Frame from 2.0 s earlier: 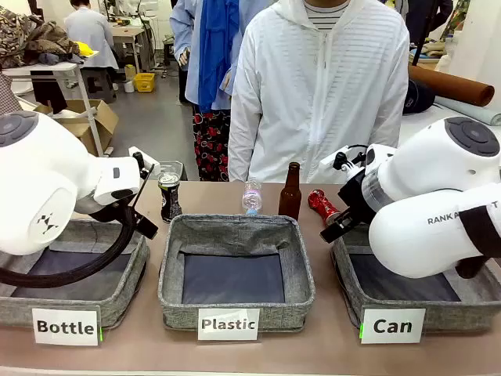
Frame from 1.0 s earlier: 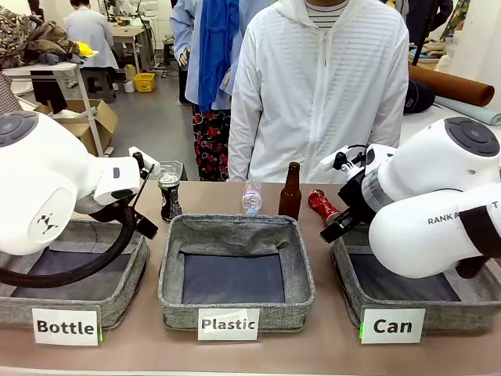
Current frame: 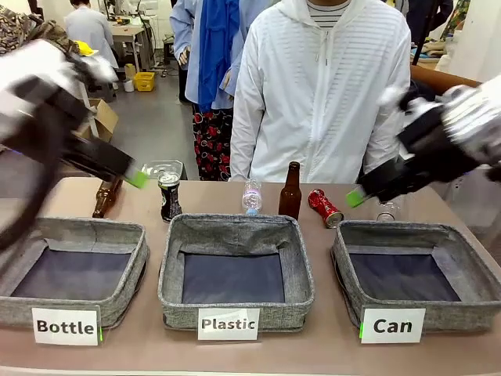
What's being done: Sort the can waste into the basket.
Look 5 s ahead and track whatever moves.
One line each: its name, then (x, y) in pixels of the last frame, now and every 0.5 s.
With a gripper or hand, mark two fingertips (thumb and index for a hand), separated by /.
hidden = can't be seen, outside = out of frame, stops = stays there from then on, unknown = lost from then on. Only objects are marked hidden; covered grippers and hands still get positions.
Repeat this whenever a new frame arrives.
brown glass bottle: (107, 194) (107, 194) (107, 194) (107, 194) (107, 194) (101, 204) (93, 217) (94, 245) (108, 271) stops
hand on the left: outside outside (251, 88)/(252, 95) (179, 125)/(171, 131) (132, 182)/(108, 182) (119, 205)/(89, 202) (116, 219)/(80, 215) (116, 239)/(78, 234) (123, 225)/(93, 230) (156, 173)/(140, 184) (230, 166)/(222, 173)
robot's left gripper: (140, 183)/(112, 177) outside outside outside outside outside outside outside outside outside (28, 240)/(22, 276)
robot's right gripper: (378, 201)/(351, 200) (495, 192)/(497, 162) outside outside outside (411, 185)/(375, 186) (414, 181)/(379, 182) (362, 190)/(334, 193) (347, 195)/(320, 198) (343, 201)/(317, 204) (339, 206)/(312, 210)

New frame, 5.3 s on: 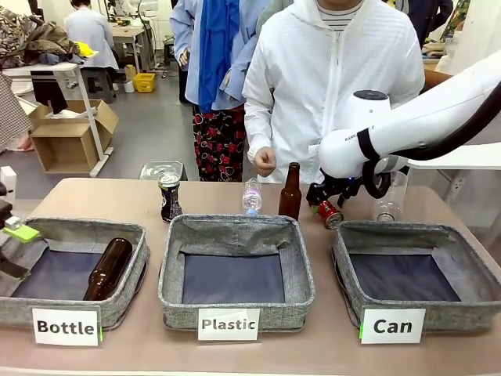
crushed red can: (325, 208) (326, 209) (345, 194) (376, 195) (412, 210) (448, 224) (485, 239) (474, 239) (426, 229) (417, 246) (438, 283)
large clear plastic bottle: (390, 197) hidden hidden hidden hidden hidden (193, 266) stops
hand on the left: (274, 161)/(271, 167) (276, 161)/(273, 167) (287, 153)/(284, 159) (280, 158)/(272, 165) (260, 175)/(243, 181) (240, 191)/(214, 197) (219, 207)/(185, 214) (233, 178)/(216, 185) (252, 157)/(248, 162) (255, 159)/(251, 164) (256, 162)/(250, 166)
robot's left gripper: (29, 241)/(23, 276) (19, 235)/(16, 271) stops
robot's right gripper: (329, 211)/(319, 213) (325, 217)/(325, 217) (336, 191)/(327, 192) (389, 242)/(378, 246) (450, 252)/(439, 255) (494, 260)/(485, 262) (494, 260)/(485, 262) outside (400, 226)/(396, 233) (423, 230)/(431, 253) (427, 231)/(436, 255)

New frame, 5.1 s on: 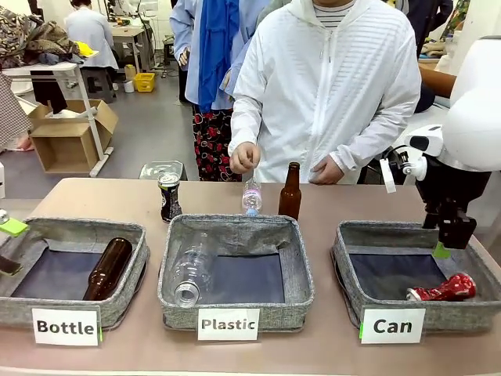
crushed red can: (442, 290) (434, 286) (428, 284) stops
small plastic bottle with pink label: (252, 197) (249, 179) (249, 169) (265, 193) (256, 273) (249, 277) (255, 277) stops
brown glass bottle: (290, 194) (290, 194) (290, 194) (290, 194) (290, 194) (290, 194) (290, 194) (290, 194) (292, 194) (266, 175) (139, 179)
hand on the left: (256, 162)/(250, 167) (258, 163)/(243, 170) (263, 168)/(239, 180) (280, 192)/(250, 216) (270, 239)/(236, 253) (265, 190)/(258, 197) (272, 175)/(267, 180) (284, 167)/(279, 178) (305, 201)/(291, 204) (277, 177)/(269, 190) (151, 189)/(128, 188)
robot's left gripper: (19, 236)/(16, 272) (19, 236)/(16, 272) (19, 236)/(16, 272) (19, 236)/(16, 272) (19, 236)/(16, 272) (63, 204)/(50, 223) (108, 172)/(102, 169) (111, 165)/(113, 162) (111, 169)/(116, 157) (128, 194)/(137, 173) (118, 195)/(133, 179)
robot's right gripper: (428, 229)/(438, 255) (434, 231)/(434, 242) (415, 210)/(415, 183) (406, 207)/(405, 176) (411, 209)/(410, 178) stops

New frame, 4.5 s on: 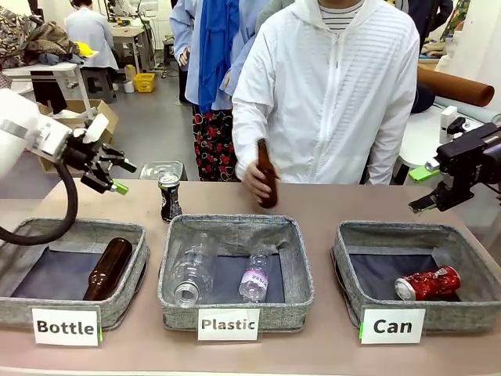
brown glass bottle: (266, 175) (139, 179) (73, 222) (67, 266) (65, 271) stops
hand on the left: (277, 177)/(269, 190) (151, 189)/(128, 188) (89, 234)/(52, 226) (75, 236)/(51, 236) (132, 165)/(119, 170) (251, 151)/(245, 159) (250, 178)/(244, 184) outside outside outside outside
robot's left gripper: (128, 194)/(137, 173) (118, 195)/(133, 179) outside outside outside (63, 156)/(70, 139) (118, 182)/(126, 167) (141, 204)/(151, 190) (157, 211)/(167, 197) (164, 208)/(175, 194) (170, 208)/(180, 196)

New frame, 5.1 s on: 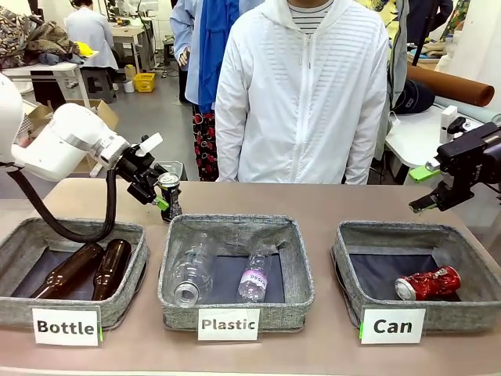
crushed red can: (428, 284) (428, 284) (428, 284) (428, 284) (428, 284) (428, 284) (428, 284) (428, 284) (428, 284) (434, 287) (437, 291)
crushed black can: (170, 198) (169, 200) (148, 180) (97, 190) (109, 189) (163, 180) (339, 204) (412, 219) (402, 225) (408, 266) (407, 265)
robot's left gripper: (173, 206)/(178, 200) (172, 208)/(179, 201) (152, 189)/(161, 183) (81, 190)/(93, 181) (83, 200)/(95, 190) (172, 196)/(180, 184) (340, 222)/(349, 207) (409, 233)/(418, 220) (400, 238)/(418, 214) (400, 238)/(423, 208) (361, 223)/(378, 196)
robot's right gripper: (411, 209)/(410, 178) (411, 209)/(410, 178) (411, 209)/(410, 178) (411, 208)/(410, 178) (411, 208)/(410, 178) outside/(486, 190) outside outside outside outside outside

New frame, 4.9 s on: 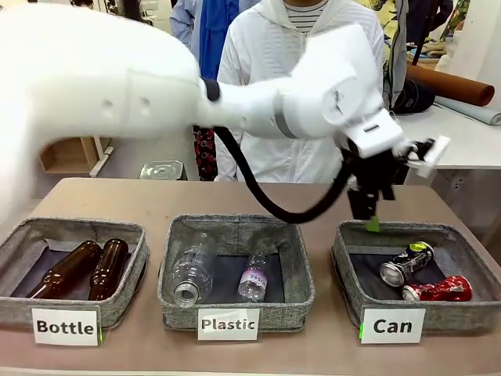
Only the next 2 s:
robot's left gripper: (377, 230)/(394, 202) (273, 166)/(286, 142) (110, 129)/(117, 125) (82, 160)/(96, 169) (79, 140)/(92, 147)
robot's right gripper: outside outside/(484, 192) (380, 165)/(369, 145) (407, 145)/(413, 104) (391, 152)/(393, 114)

